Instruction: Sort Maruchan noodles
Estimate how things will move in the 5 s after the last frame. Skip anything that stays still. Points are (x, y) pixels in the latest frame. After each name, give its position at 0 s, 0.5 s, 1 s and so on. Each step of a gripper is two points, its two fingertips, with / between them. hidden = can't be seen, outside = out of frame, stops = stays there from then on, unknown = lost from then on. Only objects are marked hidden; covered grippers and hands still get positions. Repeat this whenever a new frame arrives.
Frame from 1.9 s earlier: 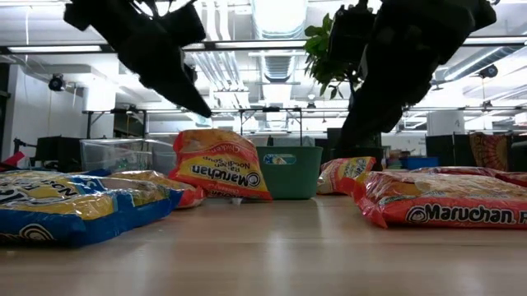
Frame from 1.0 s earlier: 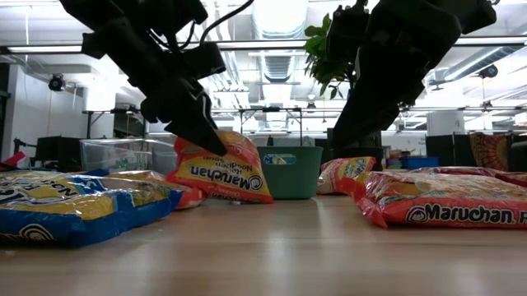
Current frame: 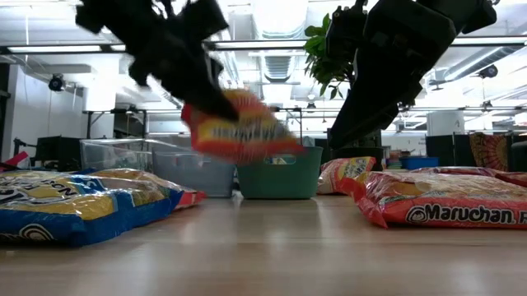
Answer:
orange Maruchan noodle packet: (239, 127) (216, 137) (201, 149) (195, 167) stops
orange Maruchan noodle packet: (451, 201) (451, 201) (451, 201) (451, 201) (451, 201) (451, 201) (451, 201) (451, 201) (451, 201) (445, 201) (432, 207)
dark red Maruchan noodle packet: (449, 185) (449, 185) (449, 185) (449, 185) (449, 185) (449, 185) (449, 185) (449, 185) (449, 185) (428, 185) (383, 185)
robot's left gripper: (237, 115)/(237, 115) (211, 104)/(211, 104) (204, 147)/(204, 147) (209, 160)/(209, 160) (211, 147)/(210, 156) (217, 94)/(218, 95) (195, 114)/(188, 112) (184, 169)/(177, 172) (183, 157)/(174, 160) (186, 154)/(178, 159) (192, 133)/(184, 135)
robot's right gripper: (332, 136)/(331, 146) (331, 135)/(330, 145) (329, 132)/(327, 143) (329, 132)/(327, 143) (329, 132)/(327, 143) (327, 130)/(326, 142) (313, 117)/(314, 131) (311, 117)/(313, 131) (410, 133)/(413, 136) (450, 191)/(450, 191) (327, 119)/(327, 119)

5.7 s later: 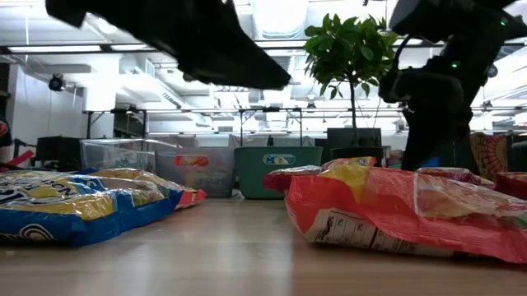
dark red Maruchan noodle packet: (319, 186) (319, 186) (319, 187) (319, 187) (319, 187) (319, 186) (319, 176) (295, 123) (244, 67) (203, 88) (161, 108)
robot's left gripper: (284, 86)/(287, 81) (297, 143)/(303, 146) (299, 176)/(300, 178) (300, 177)/(300, 177) (300, 166)/(300, 166) (295, 197)/(295, 197) (296, 191)/(296, 191) (248, 85)/(248, 85) outside outside outside
robot's right gripper: (404, 172)/(404, 172) (401, 155)/(405, 160) (380, 151)/(399, 170) (371, 163)/(394, 183) (360, 178)/(381, 198) (325, 151)/(339, 184) (310, 171)/(319, 189) (308, 114)/(309, 118) (243, 37)/(244, 40) (198, 56)/(200, 57) (166, 91)/(168, 91)

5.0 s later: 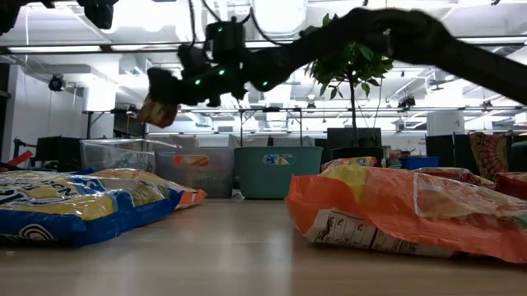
orange Maruchan noodle packet: (142, 190) (142, 190) (142, 190) (142, 190) (142, 190) (142, 190) (142, 190) (142, 190) (144, 190) (148, 177) (170, 138)
dark red Maruchan noodle packet: (161, 108) (173, 141) (183, 168) stops
robot's left gripper: outside outside outside outside (162, 20)/(162, 20) (175, 40)/(175, 40) (142, 122)/(142, 122) (132, 160)/(127, 160) (138, 184)/(126, 187) (138, 185)/(138, 186) (182, 82)/(182, 82)
robot's right gripper: (166, 91)/(168, 91) (168, 113)/(170, 113) (172, 127)/(180, 127) (185, 93)/(190, 93) (239, 58)/(239, 58) (278, 58)/(278, 58) (303, 76)/(303, 77) (299, 81)/(299, 81) stops

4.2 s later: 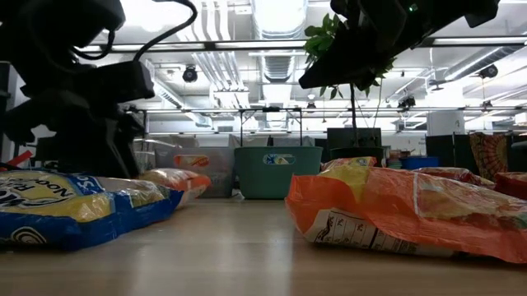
orange Maruchan noodle packet: (145, 190) (150, 168) (183, 119) (199, 127) (198, 161) (197, 171) stops
robot's left gripper: (137, 190)/(128, 193) (156, 155)/(156, 155) (190, 68)/(190, 68) (201, 116)/(201, 116) (202, 132)/(203, 133) (185, 140)/(184, 141) (196, 141)/(196, 141) (192, 173)/(192, 173) (211, 111)/(211, 111) (220, 43)/(220, 43) (217, 52)/(217, 52)
robot's right gripper: (300, 83)/(300, 83) (300, 83)/(300, 83) (300, 83)/(300, 83) (300, 82)/(300, 82) (300, 82)/(300, 82) (301, 83)/(301, 83) (301, 83)/(301, 83) (301, 84)/(301, 84) (337, 51)/(337, 51) (412, 124)/(412, 124) (372, 149)/(372, 149)

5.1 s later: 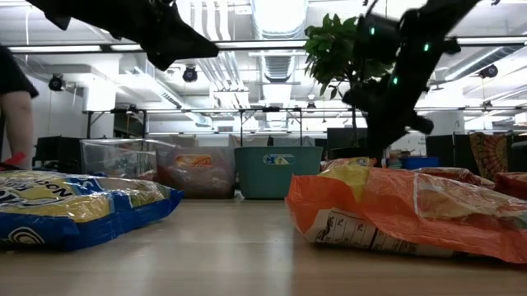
orange Maruchan noodle packet: (197, 173) (197, 173) (197, 173) (197, 173) (184, 173) (181, 173) stops
orange Maruchan noodle packet: (347, 176) (347, 176) (347, 177) (343, 178) (333, 178) (313, 134) (292, 91) (261, 90) (225, 119) (188, 147) (185, 147)
dark red Maruchan noodle packet: (449, 183) (449, 183) (449, 183) (459, 186) (436, 187) stops
green plastic bin: (278, 173) (278, 173) (278, 173) (278, 173) (265, 173) (262, 173) (258, 173) stops
translucent gray plastic bin: (196, 172) (196, 172) (196, 172) (196, 172) (185, 172) (182, 172) stops
robot's left gripper: (217, 53)/(217, 53) (214, 62)/(214, 62) (212, 76)/(212, 76) (216, 63)/(216, 63) (217, 62)/(217, 62) (206, 63)/(206, 63) (184, 39)/(184, 39) (171, 40)/(171, 40) stops
robot's right gripper: (366, 155)/(366, 155) (370, 168)/(375, 170) (345, 160)/(366, 171) (333, 168)/(353, 182) (322, 173)/(331, 180) (323, 137)/(323, 138) (304, 78)/(304, 78) (233, 66)/(233, 67) (191, 112)/(191, 112) (180, 149)/(181, 150) (188, 132)/(198, 134)

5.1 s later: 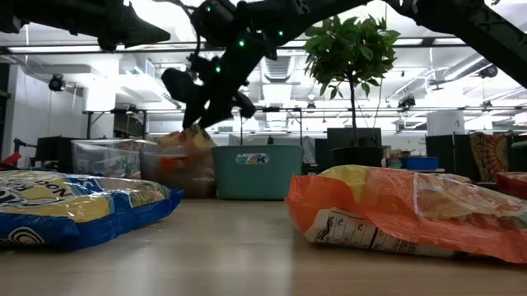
orange Maruchan noodle packet: (186, 146) (187, 145) (186, 152) (186, 152) (186, 153) (184, 162) stops
robot's left gripper: (169, 38)/(169, 38) (169, 38)/(169, 38) (169, 38)/(169, 38) (169, 38)/(169, 38) (168, 37)/(168, 37) (168, 36)/(168, 36) (168, 35)/(168, 35) (168, 35)/(168, 35) (168, 34)/(168, 34) (169, 33)/(169, 33) (177, 50)/(177, 50)
robot's right gripper: (188, 124)/(198, 126) (190, 118)/(190, 118) (198, 139)/(198, 139) (196, 128)/(206, 129) (191, 109)/(195, 110) (190, 157)/(190, 157) (189, 141)/(189, 141) (186, 137)/(186, 137) (185, 152)/(185, 152) (203, 80)/(203, 80) (269, 92)/(269, 92)

